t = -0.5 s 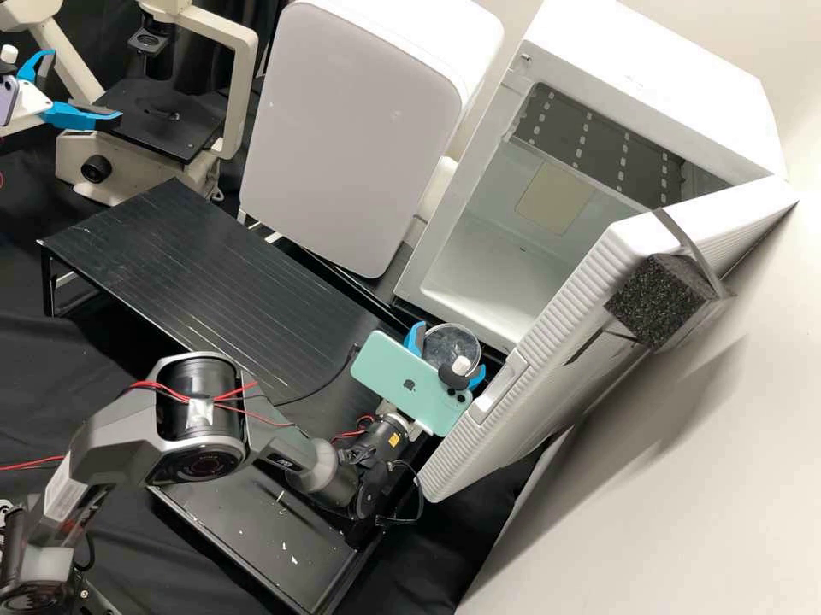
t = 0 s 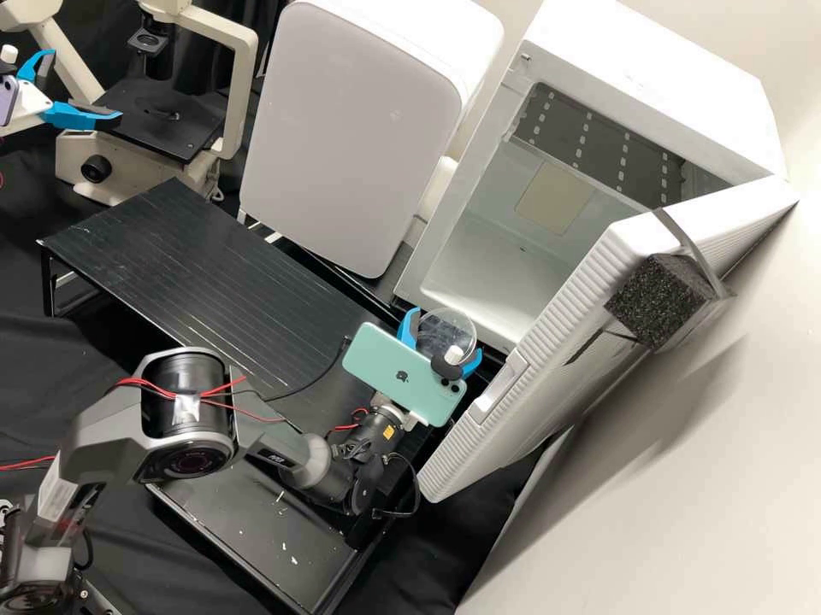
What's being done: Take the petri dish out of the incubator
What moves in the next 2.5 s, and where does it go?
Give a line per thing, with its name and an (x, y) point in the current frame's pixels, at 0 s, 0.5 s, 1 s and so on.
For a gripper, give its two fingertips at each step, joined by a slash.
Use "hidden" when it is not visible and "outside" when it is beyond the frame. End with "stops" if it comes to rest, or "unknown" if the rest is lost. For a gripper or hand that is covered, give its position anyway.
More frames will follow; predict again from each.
clear petri dish: (446, 337) (441, 347) (436, 353) stops
right gripper: (419, 309)/(480, 350) (416, 319)/(476, 363) (405, 320)/(477, 370) (397, 321)/(478, 378) (392, 324)/(474, 384) (371, 318)/(455, 389)

